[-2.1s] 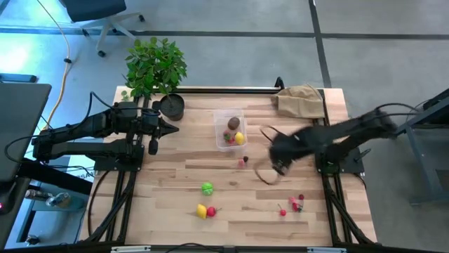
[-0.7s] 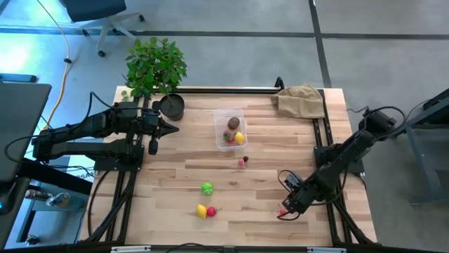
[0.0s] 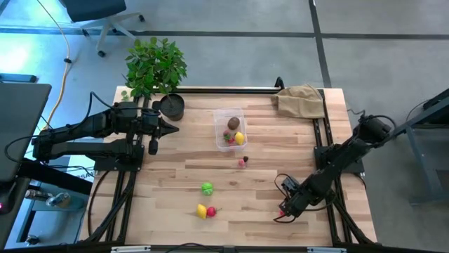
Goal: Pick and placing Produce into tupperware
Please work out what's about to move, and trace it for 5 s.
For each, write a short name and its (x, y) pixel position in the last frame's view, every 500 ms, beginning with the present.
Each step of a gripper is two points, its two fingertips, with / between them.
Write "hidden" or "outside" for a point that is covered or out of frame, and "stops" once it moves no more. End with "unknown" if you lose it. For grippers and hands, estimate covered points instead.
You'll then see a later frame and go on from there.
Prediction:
pink grape: hidden hidden hidden hidden (254, 138) hidden hidden hidden hidden hidden (232, 133)
robot's right gripper: (289, 205)/(294, 200) (288, 204)/(293, 200) (288, 204)/(291, 201) (280, 196)/(283, 194) (257, 149)/(259, 148) (243, 117)/(245, 116) (232, 112)/(234, 109) (234, 130)/(236, 127) (233, 133)/(236, 129) (231, 132)/(235, 128) (234, 129)/(237, 125)

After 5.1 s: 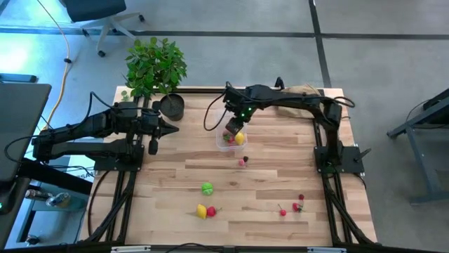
dark red grape: (301, 197) (301, 197) (301, 197) hidden hidden hidden hidden hidden hidden hidden (258, 136)
robot's right gripper: (234, 127)/(238, 123) (266, 144)/(271, 139) (302, 177)/(307, 171) (306, 193)/(312, 190) (298, 194)/(304, 192) (300, 198)/(306, 197) (298, 199)/(304, 198) (299, 199)/(302, 198) (295, 196)/(298, 195) (276, 173)/(279, 172) (253, 130)/(255, 129)

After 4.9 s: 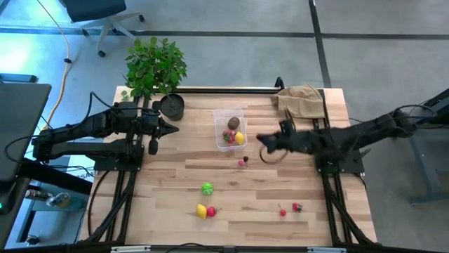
dark red grape: (258, 136) hidden hidden hidden hidden hidden (224, 126) stops
robot's right gripper: (256, 137)/(258, 136) (235, 118)/(237, 116) (220, 125)/(222, 123) (223, 127)/(225, 125) (223, 126)/(226, 122) (234, 125)/(238, 120) (260, 160)/(264, 154) (263, 178)/(267, 172) (297, 200)/(301, 195) (296, 206)/(301, 201) (294, 206)/(301, 201)

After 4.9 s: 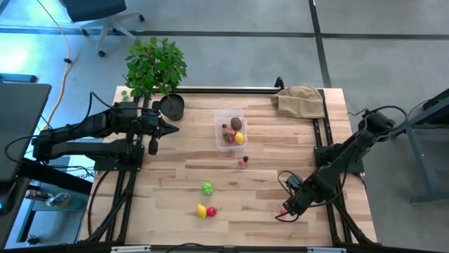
robot's right gripper: (295, 206)/(301, 200) (294, 210)/(301, 205) (292, 211)/(299, 206) (292, 210)/(298, 206) (293, 210)/(297, 206) (275, 196)/(279, 192) (236, 130)/(240, 127) (220, 122)/(224, 119) (224, 121)/(227, 118) stops

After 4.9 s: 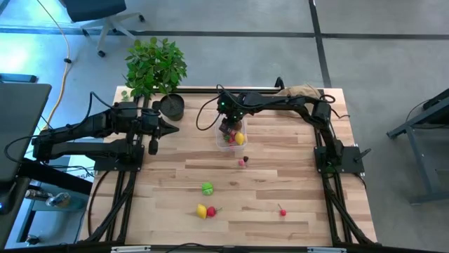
robot's right gripper: (224, 124)/(227, 119) (225, 121)/(228, 114) (258, 135)/(264, 130) (270, 182)/(280, 180) (282, 207)/(291, 204) (286, 221)/(294, 217) (279, 217)/(287, 214) (280, 214)/(287, 210) (279, 216)/(286, 212) (278, 216)/(283, 214) (272, 212)/(276, 209)

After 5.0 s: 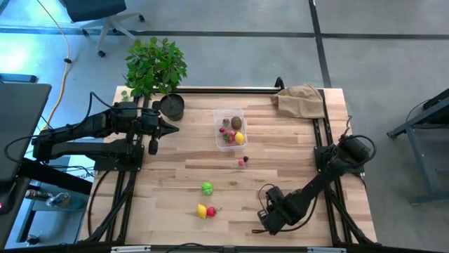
robot's right gripper: (272, 212)/(276, 209) (244, 192)/(248, 189) (224, 132)/(228, 131) (226, 126)/(230, 125) (227, 130)/(231, 127) (225, 128)/(230, 124) (219, 134)/(224, 129) (210, 179)/(210, 171) (200, 189)/(199, 180) (201, 188)/(201, 179) (204, 191)/(203, 179)

